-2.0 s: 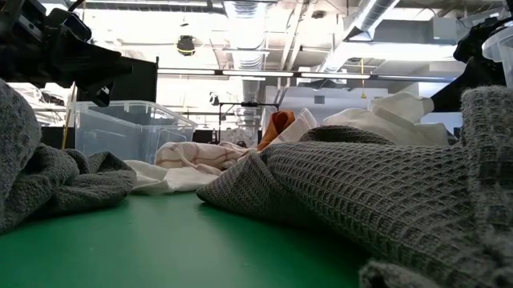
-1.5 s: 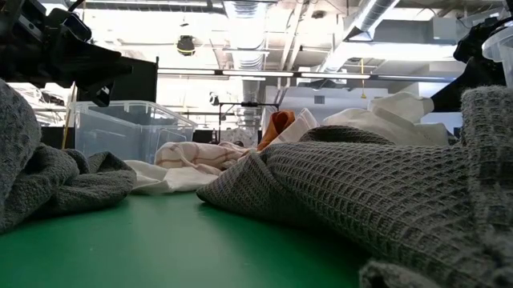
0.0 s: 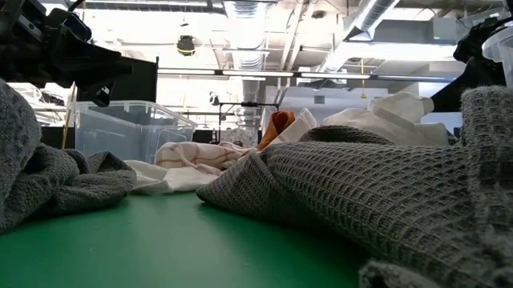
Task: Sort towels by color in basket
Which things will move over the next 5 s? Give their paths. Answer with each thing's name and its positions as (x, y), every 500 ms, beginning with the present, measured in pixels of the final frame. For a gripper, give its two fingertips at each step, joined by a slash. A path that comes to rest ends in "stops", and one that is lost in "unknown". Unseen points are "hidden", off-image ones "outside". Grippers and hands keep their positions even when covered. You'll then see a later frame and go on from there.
robot's left gripper: (128, 74)/(119, 65) (128, 74)/(119, 65) (128, 74)/(119, 65) (128, 74)/(119, 65) (128, 74)/(119, 65) (128, 74)/(119, 65) (128, 74)/(119, 65) (128, 74)/(119, 65) (129, 48)/(120, 39) (124, 8)/outside outside
robot's right gripper: (427, 102)/(425, 108) (427, 102)/(425, 108) (426, 100)/(424, 106) (412, 56)/(411, 67) (411, 39)/(408, 51) outside/(400, 10) (400, 2)/(395, 13) (407, 22)/(402, 32) stops

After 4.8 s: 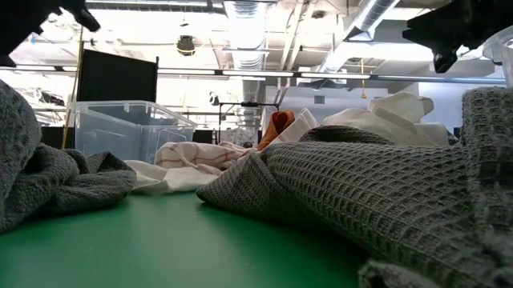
plain white towel: (386, 126) (386, 126) (386, 126) (386, 126) (391, 129) (390, 130) (377, 107) (265, 26) (161, 37) (129, 77) (123, 116)
robot's left gripper: outside outside (265, 31)/(255, 21) (345, 79)/(343, 81) (376, 129)/(384, 141) (367, 142)/(368, 144) (347, 72)/(347, 72) outside outside (147, 29)/(147, 29) (132, 78)/(132, 78)
robot's right gripper: (407, 25)/(402, 35) (407, 25)/(402, 35) (408, 40)/(403, 49) (409, 47)/(404, 55) (409, 50)/(405, 58) (409, 52)/(405, 61) (409, 52)/(405, 61) (410, 53)/(405, 62) (410, 53)/(405, 61) (408, 47)/(404, 56) (408, 45)/(404, 54)

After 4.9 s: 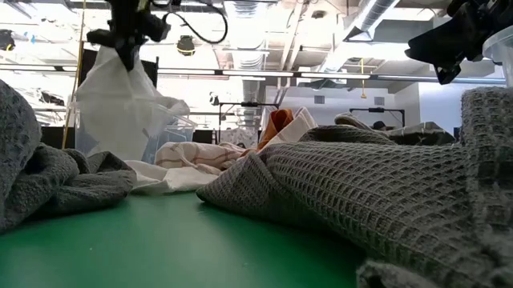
plain white towel: (123, 111) (121, 132) (120, 137) stops
white checked towel: (227, 154) (227, 154) (227, 154) (227, 154) (227, 154) (227, 154) (229, 153) (235, 144) (240, 134) (236, 86) (208, 60)
orange towel: (277, 131) (277, 131) (277, 131) (277, 131) (277, 131) (277, 131) (277, 131) (278, 130) (280, 130) (238, 128) (205, 114)
gray waffle-weave towel: (389, 194) (389, 194) (389, 194) (389, 194) (389, 194) (389, 194) (389, 194) (389, 194) (389, 194) (378, 194) (378, 194)
robot's left gripper: (132, 70)/(132, 70) (138, 108)/(138, 108) (138, 126)/(136, 126) (153, 112)/(145, 115) (208, 66)/(203, 67) (232, 121)/(227, 125) (232, 159)/(227, 166) (230, 171)/(229, 172) (236, 107)/(236, 107) (211, 32)/(211, 32) outside

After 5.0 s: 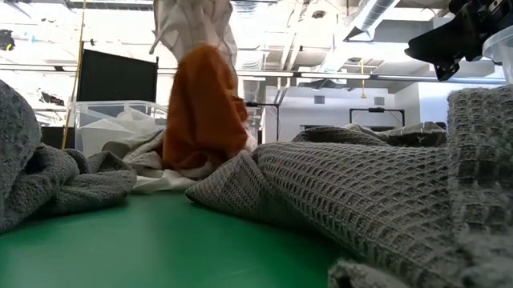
white checked towel: (208, 60) (227, 72) (250, 82) (252, 124) (248, 136) (244, 145) (243, 141) (269, 100) (235, 90) (201, 82) (167, 74)
orange towel: (205, 114) (168, 147) (168, 147) (168, 151) (167, 153) (163, 158) stops
robot's left gripper: outside outside (252, 17)/(252, 17) (243, 101)/(243, 100) (241, 127)/(233, 120) (246, 162)/(235, 164) (246, 147)/(245, 147) (265, 59)/(264, 59) (211, 28)/(211, 28) outside outside

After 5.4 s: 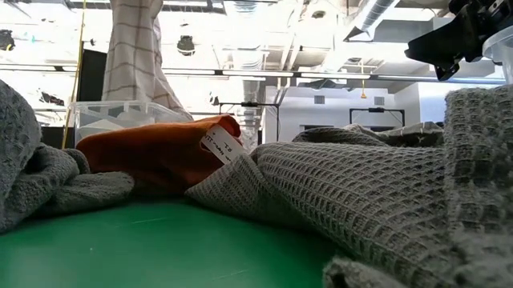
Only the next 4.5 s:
white checked towel: (140, 68) (130, 68) (137, 72) (149, 77) (143, 93) (137, 110) (131, 126) (128, 125) (122, 122) (122, 122)
robot's left gripper: outside outside outside outside (149, 53)/(149, 53) (130, 102)/(130, 103) (137, 130)/(136, 130) (139, 125)/(134, 127) (168, 93)/(169, 94) (168, 129)/(170, 132)

